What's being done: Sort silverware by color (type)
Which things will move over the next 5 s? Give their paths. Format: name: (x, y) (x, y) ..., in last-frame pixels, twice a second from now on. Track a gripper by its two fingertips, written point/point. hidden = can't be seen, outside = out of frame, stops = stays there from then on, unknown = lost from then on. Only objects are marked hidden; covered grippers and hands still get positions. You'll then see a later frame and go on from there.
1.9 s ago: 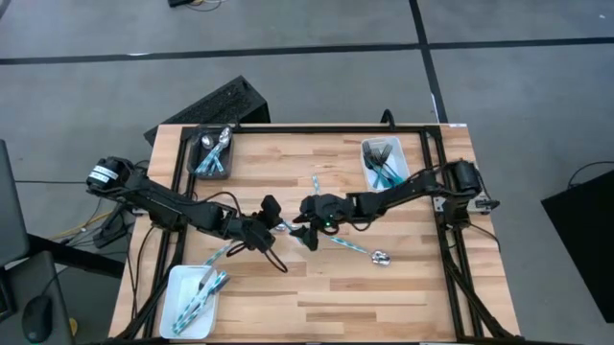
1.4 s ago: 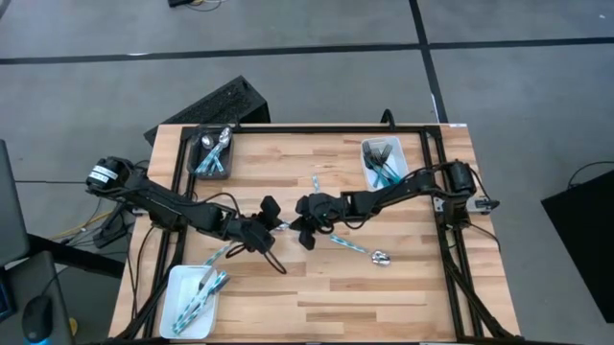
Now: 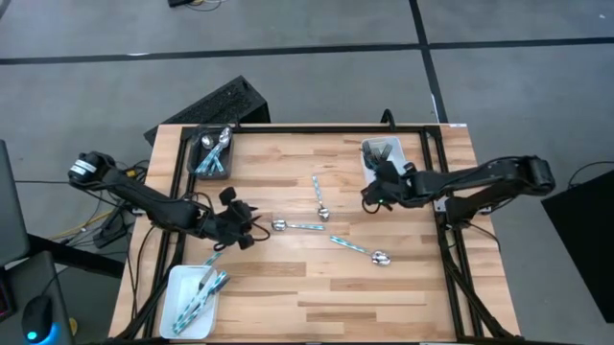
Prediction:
knife with blue patterned handle: (230, 244) (230, 244) (230, 244) (234, 238) (239, 228) (247, 229) (244, 250) (220, 272) (212, 285) stops
robot's left gripper: (259, 209)/(261, 215) (249, 212)/(256, 220) (233, 227)/(240, 235) (220, 241)/(227, 249) (228, 242)/(229, 242) (253, 222)/(254, 223) (237, 259)/(237, 260) (209, 282)/(210, 283) (199, 286)/(201, 288) (214, 265)/(221, 274) (259, 221)/(262, 231)
robot's right gripper: (377, 175)/(378, 174) (386, 171)/(389, 170) (379, 177)/(391, 171) (376, 181)/(388, 174) (370, 181)/(382, 174) (349, 185)/(359, 177) (338, 202)/(345, 191) (340, 202)/(347, 191) (339, 204)/(347, 194) (340, 215)/(347, 204) (327, 211)/(335, 203)

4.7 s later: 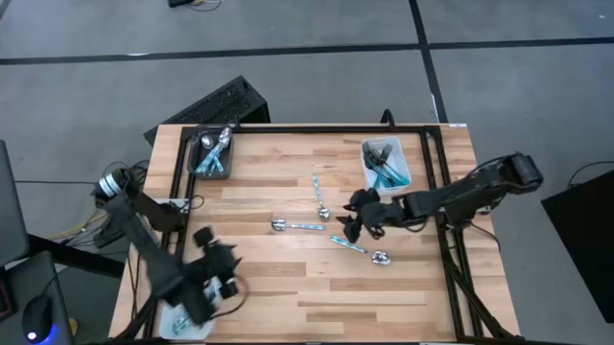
spoon with blue patterned handle: (297, 226) (297, 226) (297, 226) (297, 226) (297, 226) (290, 215) (262, 172) (236, 144) (221, 141) (221, 150) (235, 172)
dark plastic container: (211, 152) (211, 152) (211, 152) (211, 152) (211, 152) (211, 152) (211, 152) (211, 152) (211, 152) (215, 157) (232, 176)
robot's left gripper: (235, 246)/(240, 257) (277, 221)/(278, 231) (293, 216)/(293, 226) (292, 218)/(292, 227) (292, 224)/(291, 228) (289, 214)/(289, 214) (261, 167)/(261, 167) (236, 150)/(236, 150) (217, 143)/(217, 143) (208, 151)/(214, 153) (253, 184)/(256, 189)
robot's right gripper: (336, 217)/(343, 207) (328, 207)/(335, 199) (330, 216)/(336, 208) (330, 222)/(336, 213) (327, 220)/(333, 211) (328, 223)/(334, 213) (331, 223)/(337, 214) (333, 218)/(339, 209) (333, 215)/(339, 206) (335, 215)/(341, 206) (346, 226)/(351, 217)

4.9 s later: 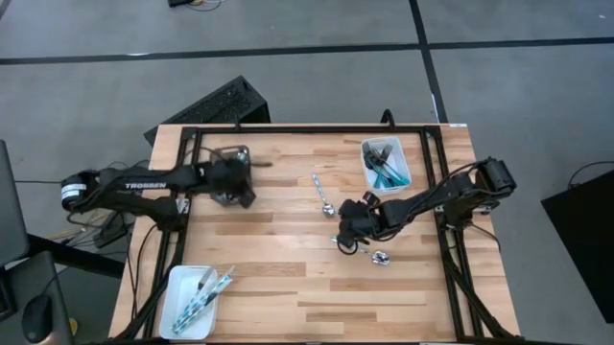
spoon with blue patterned handle: (234, 171) (240, 175) (240, 175) (236, 167) (222, 151) (217, 149) stops
dark plastic container: (230, 175) (237, 179) (237, 179) (232, 170) (216, 156) (210, 153) stops
robot's left gripper: (246, 181)/(250, 185) (245, 176)/(250, 181) (278, 191)/(280, 197) (267, 190)/(270, 195) (238, 173)/(243, 178) (235, 171)/(240, 175) (257, 195)/(261, 201) (265, 218)/(268, 225) stops
robot's right gripper: (342, 220)/(348, 211) (350, 237)/(356, 229) (344, 228)/(350, 219) (343, 225)/(349, 216) (344, 228)/(349, 219) (345, 228)/(350, 218) (354, 241)/(361, 232) (362, 248)/(369, 239) (358, 249)/(364, 240) (356, 249)/(361, 241) (356, 261)/(361, 250)

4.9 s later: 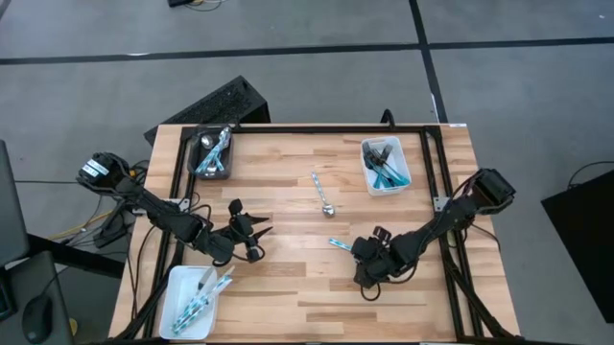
spoon with blue patterned handle: (359, 252) (356, 254) (350, 256) (348, 252) (338, 232) (328, 211) (317, 193) (314, 186) (314, 183) (267, 148) (234, 143)
robot's left gripper: (270, 219)/(272, 226) (267, 213)/(271, 220) (276, 209)/(280, 216) (278, 211)/(281, 219) (279, 211)/(282, 219) (274, 197)/(279, 205) (284, 182)/(290, 192) (295, 165)/(298, 176) (297, 170)/(297, 171) (269, 144)/(270, 145) (223, 131)/(224, 132)
robot's right gripper: (356, 260)/(362, 248) (349, 257)/(351, 252) (332, 242)/(332, 242) (341, 257)/(345, 245) (353, 259)/(354, 256) (333, 224)/(334, 223) (320, 194)/(321, 193) (316, 186)/(317, 185) (315, 186)/(317, 184) (313, 195)/(321, 187) (312, 199)/(320, 190)

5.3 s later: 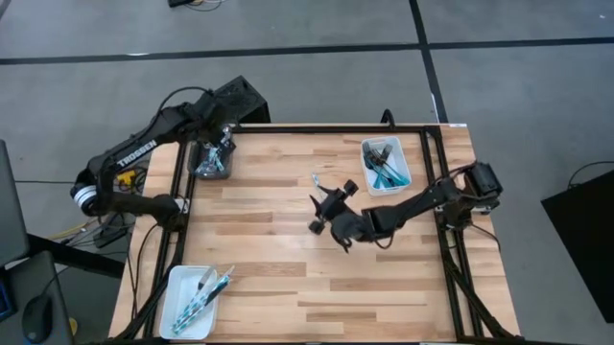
spoon with blue patterned handle: (322, 195) (322, 195) (322, 195) (318, 188) (310, 178) (291, 172) (257, 162) (223, 153) (215, 152) stops
robot's left gripper: (217, 133)/(219, 134) (207, 129)/(216, 137) (233, 127)/(242, 137) (266, 148)/(271, 159) (284, 162)/(287, 173) (294, 165)/(298, 177) (296, 171)/(296, 172) (240, 128)/(240, 128) (215, 133)/(217, 134) (220, 130)/(226, 135) (221, 168)/(222, 176)
robot's right gripper: (311, 195)/(319, 186) (315, 195)/(323, 188) (318, 196)/(325, 190) (315, 194)/(316, 193) (314, 179)/(315, 179) (305, 181)/(306, 180) (304, 185)/(306, 183) (296, 197)/(300, 191) (300, 206)/(303, 200) (330, 205)/(331, 198) (375, 205)/(374, 198)

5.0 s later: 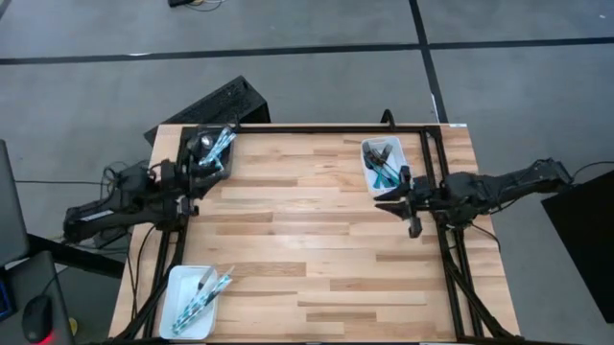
robot's left gripper: (221, 168)/(222, 176) (223, 183)/(222, 187) (229, 190)/(229, 193) (235, 193)/(235, 196) (236, 195)/(236, 198) (236, 193)/(236, 196) (237, 200)/(236, 203) (241, 198)/(241, 200) stops
robot's right gripper: (375, 205)/(374, 198) (389, 203)/(388, 201) (391, 207)/(391, 206) (388, 212)/(387, 211) (387, 211)/(387, 210) (388, 208)/(387, 207) (387, 210)/(387, 209) (386, 212)/(386, 211) (383, 211)/(383, 209) (384, 217)/(384, 216) (385, 213)/(384, 211)

